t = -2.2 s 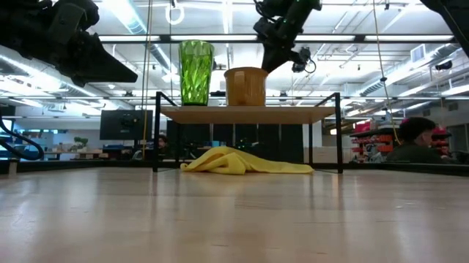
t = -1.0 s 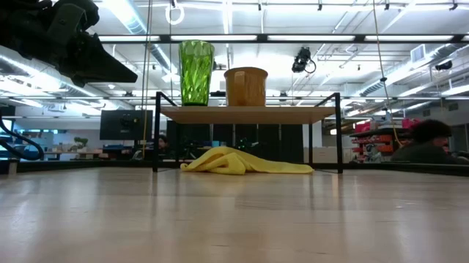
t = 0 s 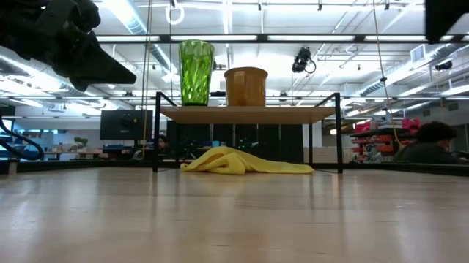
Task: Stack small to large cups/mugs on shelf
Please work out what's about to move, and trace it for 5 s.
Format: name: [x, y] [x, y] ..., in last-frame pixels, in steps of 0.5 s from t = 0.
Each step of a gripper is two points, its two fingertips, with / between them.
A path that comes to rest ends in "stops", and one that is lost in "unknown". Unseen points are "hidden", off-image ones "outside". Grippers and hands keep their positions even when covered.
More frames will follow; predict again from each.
robot's right gripper: [432, 39]/[436, 44] outside outside outside outside outside outside outside outside outside outside

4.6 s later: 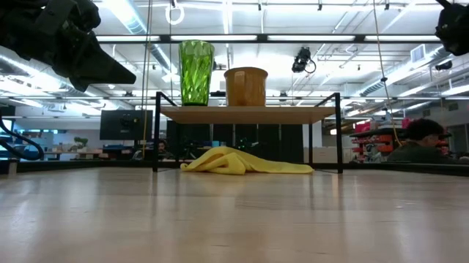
orange cup: hidden [468, 131] [468, 133] [445, 105] [401, 89] [352, 77] [303, 66] [296, 77] [303, 86] [301, 88] [298, 89]
robot's left gripper: [133, 79]/[133, 78] [133, 79]/[133, 78] [133, 79]/[133, 78] [133, 79]/[133, 78] [133, 79]/[133, 78] [136, 80]/[136, 80] [149, 79]/[150, 78] [149, 81]/[149, 81] stops
robot's right gripper: outside outside outside [467, 77]/[467, 77] [375, 49]/[375, 49] [339, 42]/[339, 42] [311, 54]/[311, 54] [305, 67]/[305, 67] [308, 74]/[308, 74] [302, 82]/[302, 82] [299, 81]/[299, 81]

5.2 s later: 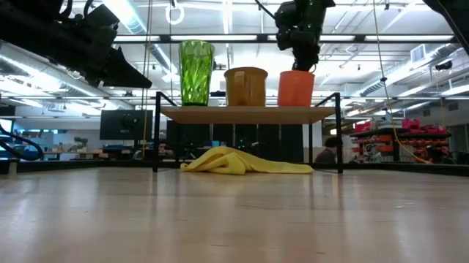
robot's right gripper: [298, 81]/[298, 81] [295, 80]/[296, 81] [296, 80]/[297, 81] [303, 70]/[304, 71] [310, 33]/[310, 34] [315, 54]/[315, 54] [289, 49]/[289, 49] [284, 49]/[284, 49] [274, 73]/[274, 73] [277, 74]/[277, 74] [285, 78]/[285, 78]

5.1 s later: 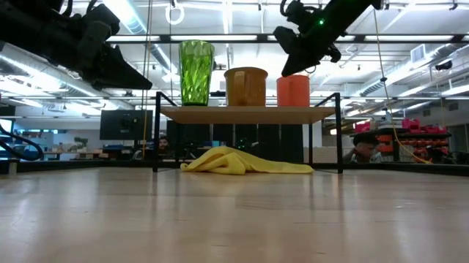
robot's left gripper: [150, 85]/[150, 85] [150, 85]/[150, 85] [150, 85]/[150, 85] [150, 85]/[150, 85] [150, 85]/[150, 85] [149, 86]/[150, 85] [149, 86]/[150, 85] [149, 86]/[150, 85] [148, 85]/[148, 84] [134, 47]/[133, 45] [132, 5]/[131, 4]
robot's right gripper: [284, 76]/[284, 76] [283, 71]/[283, 71] [280, 73]/[280, 73] [286, 80]/[286, 80] [289, 70]/[289, 70] [306, 22]/[306, 23] [337, 11]/[337, 12] [371, 11]/[371, 12] [400, 11]/[399, 13] outside outside

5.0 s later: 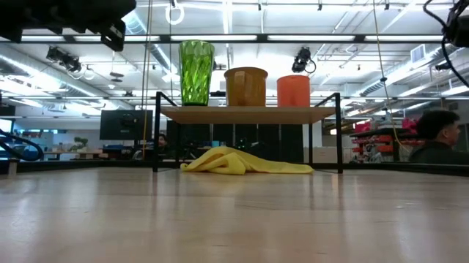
robot's left gripper: [132, 5]/[131, 4] [125, 8]/[123, 6] [124, 15]/[122, 13] [124, 11]/[123, 10] [124, 13]/[122, 11] [124, 11]/[122, 9] outside outside outside [96, 1]/outside [90, 1]/outside

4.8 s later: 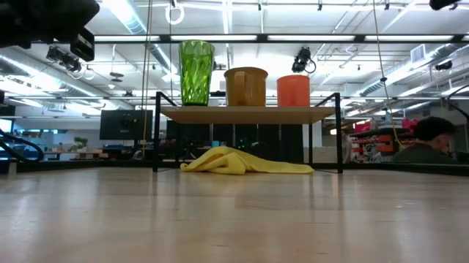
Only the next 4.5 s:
robot's left gripper: [98, 7]/[96, 5] [90, 10]/[89, 8] [91, 14]/[89, 12] [92, 25]/[89, 23] [93, 42]/[90, 41] [95, 48]/[93, 47] [98, 54]/[96, 53] [99, 49]/[97, 48] stops
robot's right gripper: outside outside outside outside [397, 10]/[395, 11] [395, 28]/[393, 29] [385, 51]/[383, 52] stops

